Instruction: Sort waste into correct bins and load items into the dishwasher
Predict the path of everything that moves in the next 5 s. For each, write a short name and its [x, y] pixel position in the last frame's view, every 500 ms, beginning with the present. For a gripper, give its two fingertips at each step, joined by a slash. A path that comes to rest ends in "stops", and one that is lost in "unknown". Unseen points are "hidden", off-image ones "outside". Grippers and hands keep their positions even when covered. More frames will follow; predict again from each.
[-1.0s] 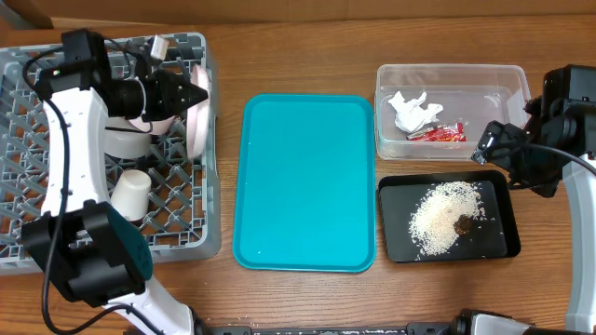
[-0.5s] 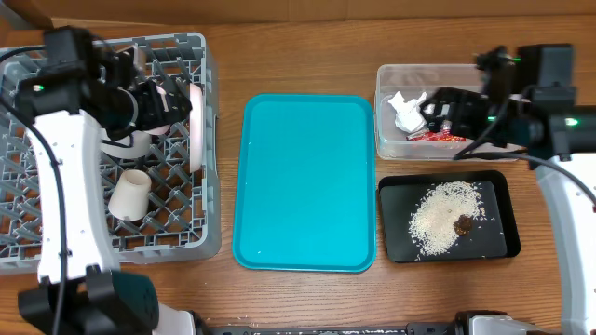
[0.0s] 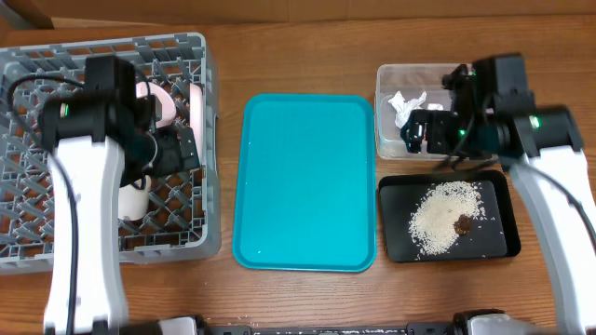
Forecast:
robot's left gripper: [146, 177]/[197, 163] [142, 216]/[200, 215] [150, 242]/[207, 239] [151, 243]/[207, 240] [151, 243]/[207, 240] [151, 243]/[207, 240] [172, 215]/[223, 220] [180, 189]/[230, 197] [184, 193]/[232, 202] stops
robot's right gripper: [404, 136]/[450, 140] [441, 193]/[495, 194] [452, 198]/[509, 202] [454, 178]/[508, 175] [434, 189]/[481, 189] stops

